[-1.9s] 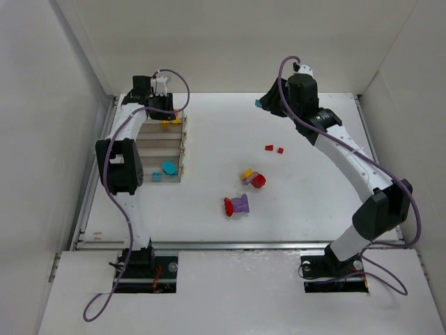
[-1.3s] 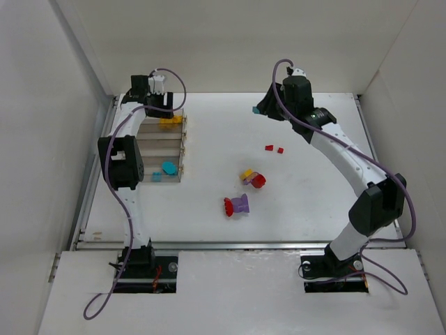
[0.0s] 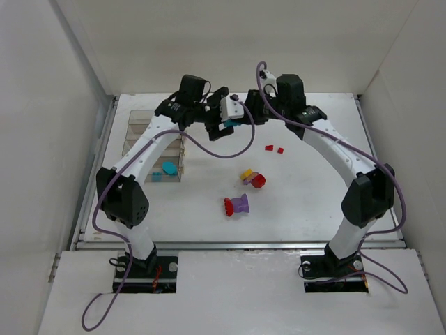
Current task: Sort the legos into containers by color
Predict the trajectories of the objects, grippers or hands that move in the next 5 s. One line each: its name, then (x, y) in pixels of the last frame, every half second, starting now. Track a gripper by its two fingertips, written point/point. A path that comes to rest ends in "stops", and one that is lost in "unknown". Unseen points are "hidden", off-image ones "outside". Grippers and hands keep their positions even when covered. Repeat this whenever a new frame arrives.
long teal brick: (232, 123) hidden hidden hidden (154, 168) (138, 174) stops
yellow brick: (247, 174) (247, 174) (247, 174) (247, 174) (247, 174) (247, 174) (247, 174) (247, 174) (246, 174) (244, 172) (238, 163)
oblong purple brick: (251, 179) (251, 179) (251, 179) (251, 179) (251, 179) (251, 179) (251, 179) (251, 179) (250, 179) (248, 177) (243, 169)
rounded red brick: (259, 181) (259, 181) (259, 181) (259, 181) (259, 181) (259, 181) (259, 181) (259, 181) (258, 182) (256, 180) (250, 171)
robot's left gripper: (228, 108)/(232, 134) (233, 120)/(234, 129) (219, 122)/(221, 130) (158, 154)/(162, 160) (142, 159)/(150, 170) (142, 153)/(151, 166) (198, 140)/(203, 158) (197, 143)/(204, 160) (194, 143)/(202, 159) (194, 143)/(202, 159) (203, 146)/(205, 168)
robot's right gripper: (231, 119)/(237, 118) (230, 119)/(235, 118) (232, 120)/(249, 120) (244, 119)/(261, 120) (241, 124)/(259, 125) (246, 122)/(265, 122) (256, 149)/(276, 147) (251, 180)/(269, 172) (253, 185)/(269, 176) (253, 184)/(259, 180) (248, 168)/(254, 162)

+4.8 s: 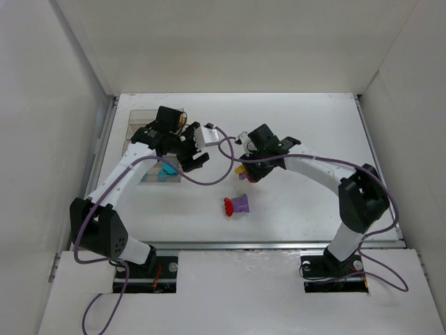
yellow brick: (241, 169) (232, 153) (232, 149) (233, 149) (229, 149) (221, 148) (189, 127) hidden hidden hidden hidden
oblong purple brick: (246, 174) (238, 160) (236, 156) (236, 156) (232, 156) (241, 163) (243, 162) (240, 157) (235, 151) (234, 148) (234, 147)
rounded red brick: (253, 177) (245, 161) (243, 156) (243, 156) (240, 156) (247, 164) (250, 164) (247, 159) (242, 154) (240, 151) (240, 150)
robot's left gripper: (198, 146)/(202, 166) (222, 128)/(219, 155) (235, 138)/(230, 159) (232, 145)/(230, 154) (226, 143)/(224, 153) (219, 144)/(217, 153) (187, 128)/(192, 136) (148, 112)/(156, 114) (144, 106)/(152, 108) (144, 110)/(156, 114) (151, 111)/(161, 116)
robot's right gripper: (251, 179)/(257, 174) (244, 159)/(248, 152) (242, 157)/(246, 150) (242, 157)/(246, 149) (238, 157)/(242, 149) (251, 170)/(256, 164) (251, 166)/(257, 161) (245, 158)/(251, 153) (242, 156)/(248, 151) stops

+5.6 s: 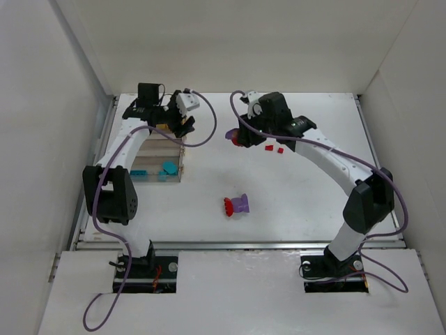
oblong purple brick: (232, 134) (224, 124) hidden hidden (186, 121) (160, 138) (158, 151) (153, 154) hidden hidden hidden
rounded red brick: (238, 140) (229, 131) (231, 135) (231, 138) (231, 141) (232, 146) (233, 149) (233, 147) (229, 136) (226, 132) (217, 130)
robot's left gripper: (188, 113)/(195, 129) (219, 113)/(223, 133) (222, 117)/(227, 135) (223, 121)/(225, 127) (206, 119)/(209, 124) (155, 134)/(158, 138) (153, 148)/(157, 152) (151, 133)/(160, 144) (197, 118)/(203, 147) (224, 125)/(226, 153) (225, 128)/(227, 140)
robot's right gripper: (237, 141)/(244, 137) (229, 130)/(236, 128) (229, 134)/(235, 132) (228, 138)/(234, 136) (229, 143)/(235, 141) (232, 147)/(238, 144) (233, 149)/(239, 147) (233, 149)/(239, 146) (230, 136)/(236, 134) (226, 133)/(232, 131) (224, 135)/(229, 133)

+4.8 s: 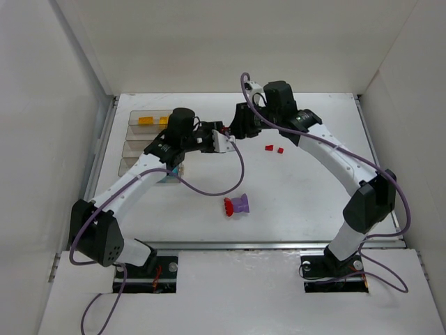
rounded red brick: (226, 132) (203, 126) (177, 121) hidden hidden (171, 136) (171, 136) (170, 136) hidden hidden (169, 136)
robot's left gripper: (225, 129)/(226, 140) (223, 129)/(225, 141) (171, 125)/(179, 130) (160, 123)/(168, 129) (159, 123)/(164, 132) (159, 125)/(164, 135) (160, 125)/(165, 137) (167, 112)/(174, 125) (223, 153)/(217, 176) (233, 187)/(228, 202) (228, 194)/(232, 206)
robot's right gripper: (224, 135)/(229, 133) (221, 135)/(237, 131) (239, 125)/(258, 125) (239, 127)/(258, 127) (239, 126)/(258, 126) (239, 125)/(258, 125) (241, 125)/(260, 125) (268, 131)/(289, 133) (261, 145)/(282, 144) (260, 159)/(282, 157) (263, 166)/(285, 164)

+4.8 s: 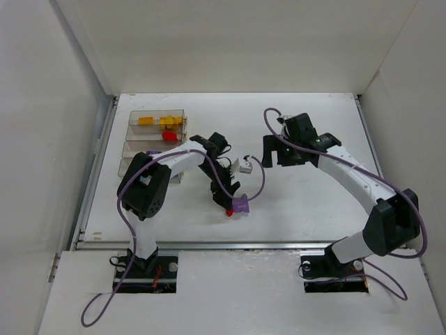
red flower-shaped brick: (229, 207) (230, 205) (230, 201) (232, 163) hidden hidden hidden hidden hidden hidden (221, 156)
purple cylindrical brick: (238, 205) (239, 204) (239, 200) (240, 152) (240, 133) (239, 122) (240, 111) (240, 108) (238, 111) (240, 111) (247, 104)
purple flared round brick: (245, 203) (246, 202) (246, 198) (248, 150) (247, 131) (246, 119) (247, 109) (247, 106) (245, 108) (248, 109) (255, 103)
robot's left gripper: (230, 196)/(231, 210) (231, 201)/(233, 207) (231, 197)/(233, 202) (231, 140)/(233, 150) (231, 132)/(233, 141) (229, 119)/(234, 128) (231, 111)/(238, 119) (233, 112)/(239, 120) (230, 111)/(237, 119) (228, 129)/(234, 136) (215, 148)/(221, 154)
robot's right gripper: (262, 165)/(284, 163) (263, 166)/(285, 164) (264, 164)/(286, 162) (253, 133)/(271, 128) (243, 132)/(254, 126) (248, 126)/(261, 127) (243, 119)/(257, 123) (239, 113)/(248, 115) (237, 111)/(241, 112) (239, 120)/(245, 121) (249, 107)/(254, 109)

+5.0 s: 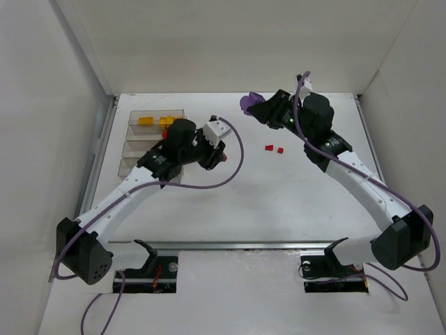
red flower-shaped brick: (221, 156) hidden hidden hidden (146, 137) hidden hidden hidden (146, 137) (146, 137) hidden
purple cylindrical brick: (247, 104) (248, 108) (248, 106) (245, 106) (236, 116) (225, 131) (221, 136) hidden hidden hidden hidden
purple flared round brick: (255, 103) (256, 106) (255, 105) (252, 105) (243, 115) (232, 131) (228, 136) (222, 142) (221, 149) stops
robot's left gripper: (218, 149)/(224, 156) (156, 131)/(164, 133) (145, 125)/(152, 126) (141, 126)/(154, 129) (158, 106)/(169, 118) (223, 106)/(223, 129) (226, 127)/(225, 138) (224, 130)/(223, 134) (204, 106)/(206, 110) (156, 133)/(158, 135) (164, 147)/(167, 151)
robot's right gripper: (249, 107)/(254, 109) (251, 112)/(257, 113) (250, 108)/(256, 109) (249, 106)/(255, 108) (241, 125)/(246, 123) (230, 138)/(235, 135) (223, 143)/(227, 141) (223, 143)/(227, 140) (222, 151)/(227, 149) stops

